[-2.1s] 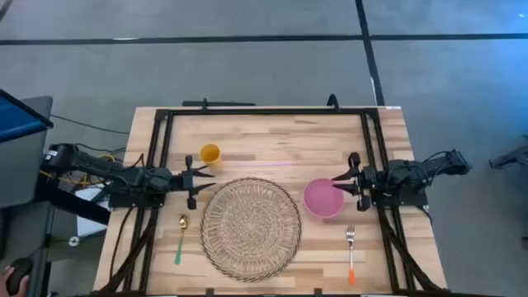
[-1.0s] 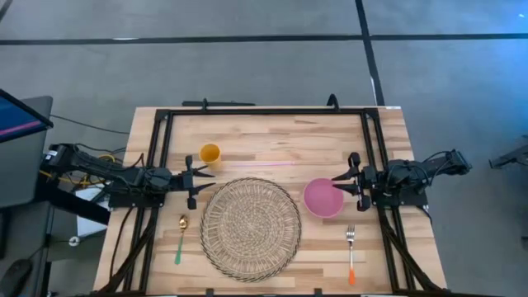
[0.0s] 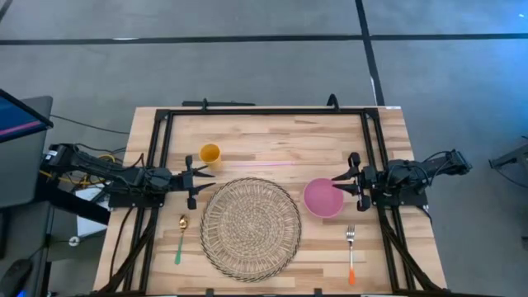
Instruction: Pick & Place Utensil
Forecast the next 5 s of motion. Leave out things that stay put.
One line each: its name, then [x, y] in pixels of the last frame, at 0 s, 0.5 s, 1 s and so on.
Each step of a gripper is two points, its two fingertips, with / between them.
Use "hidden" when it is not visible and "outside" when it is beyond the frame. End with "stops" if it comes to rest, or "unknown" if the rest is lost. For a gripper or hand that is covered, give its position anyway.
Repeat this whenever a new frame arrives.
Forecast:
pink bowl: [323, 198] [323, 198] [323, 198] [323, 198] [323, 198] [323, 198] [323, 198] [323, 198] [323, 198] [311, 198] [290, 197]
robot's left gripper: [215, 177]/[215, 183] [215, 177]/[215, 183] [215, 177]/[215, 183] [216, 176]/[216, 182] [214, 173]/[215, 179] [216, 172]/[216, 179] [221, 170]/[221, 176] [221, 165]/[221, 171] [225, 168]/[226, 175] stops
robot's right gripper: [333, 185]/[332, 180] [332, 185]/[332, 180] [333, 185]/[332, 180] [332, 185]/[332, 180] [333, 185]/[332, 180] [338, 178]/[337, 173] [337, 176]/[336, 168] [318, 204]/[315, 191] [308, 218]/[308, 206] [309, 213]/[310, 212] [289, 218]/[289, 218]

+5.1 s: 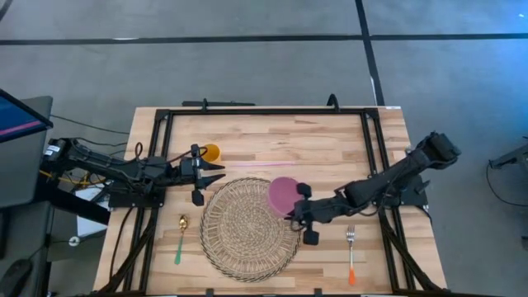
pink bowl: [286, 197] [260, 219] [251, 233] [251, 238] stops
robot's left gripper: [225, 167]/[226, 174] [225, 167]/[226, 173] [227, 170]/[227, 176] [228, 174]/[228, 180] [228, 174]/[228, 180] [228, 174]/[228, 180] [228, 174]/[228, 180] [228, 174]/[228, 179] [225, 159]/[225, 165] [223, 149]/[224, 154] [223, 147]/[224, 153]
robot's right gripper: [284, 219]/[284, 219] [261, 239]/[261, 239] [257, 256]/[257, 256] [260, 262]/[258, 257] [263, 266]/[258, 255] [281, 236]/[277, 224] [307, 209]/[306, 201] [323, 228]/[325, 222] [346, 247]/[350, 243] [348, 262]/[354, 259] [348, 259]/[352, 257]

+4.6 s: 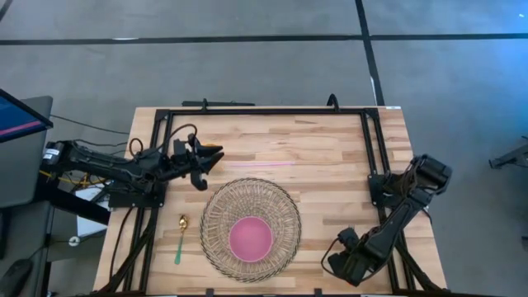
orange-handled fork: [351, 255] [351, 255] [347, 252] [336, 238] [312, 234] [298, 244] [283, 253] [274, 251] [270, 247] [267, 245] [263, 245]
robot's left gripper: [223, 147]/[224, 153] [223, 147]/[224, 153] [223, 147]/[224, 153] [224, 148]/[225, 153] [227, 150]/[229, 156] [241, 193]/[240, 199] [238, 218]/[237, 220] [236, 224]/[235, 224] stops
robot's right gripper: [348, 261]/[354, 258] [349, 258]/[351, 257] [351, 255]/[351, 255] [337, 241]/[337, 241] [311, 235]/[311, 235] [299, 248]/[300, 248] [285, 256]/[285, 256] [274, 254]/[275, 254] [270, 247]/[271, 247] [267, 243]/[268, 243] [266, 243]/[269, 242]

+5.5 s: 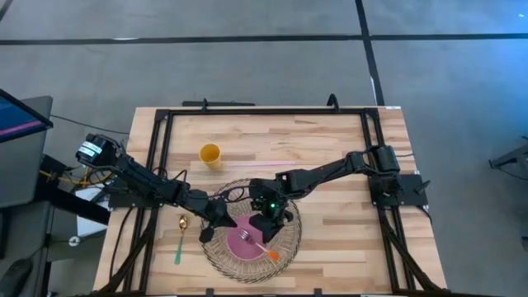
robot's left gripper: [237, 227]/[237, 227] [240, 223]/[240, 224] [240, 202]/[240, 202] [240, 193]/[240, 193] [243, 185]/[243, 185] [250, 189]/[250, 189] [241, 199]/[241, 199] [232, 203]/[232, 203] [222, 215]/[222, 215] [204, 223]/[204, 223] [186, 237]/[186, 237]
robot's right gripper: [264, 243]/[267, 242] [272, 244]/[273, 242] [286, 213]/[286, 209] [292, 199]/[291, 195] [293, 197]/[292, 193] [289, 190]/[288, 186] stops

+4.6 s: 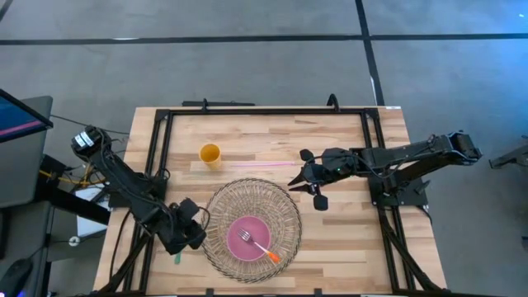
green-handled gold spoon: [181, 239] [181, 239] [181, 239] [181, 239] [181, 239] [181, 239] [191, 241] [206, 244] [222, 247] [227, 240] [233, 234]
robot's left gripper: [200, 227]/[200, 227] [184, 236]/[184, 236] [174, 237]/[176, 238] [176, 237]/[181, 239] [179, 240]/[184, 242] [182, 239]/[183, 240] [192, 240]/[193, 241] [212, 244]/[213, 244] [223, 246]/[223, 246] [228, 249]/[229, 249] [233, 235]/[234, 235]

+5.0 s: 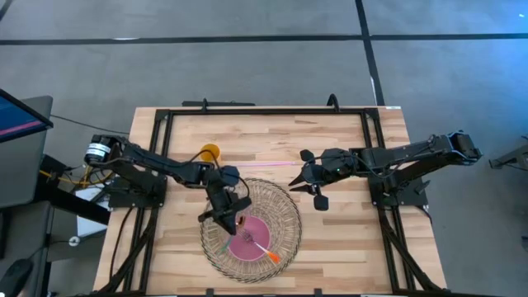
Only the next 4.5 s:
green-handled gold spoon: [233, 234] [234, 238] [238, 240] stops
robot's left gripper: [233, 235]/[234, 235] [230, 246]/[231, 246] [235, 241]/[237, 241] [236, 241]/[239, 241] [240, 241]/[243, 240] [244, 236]/[246, 236] [251, 220]/[251, 220] [253, 213]/[252, 214] [254, 199]/[253, 201] [248, 191]/[248, 194]

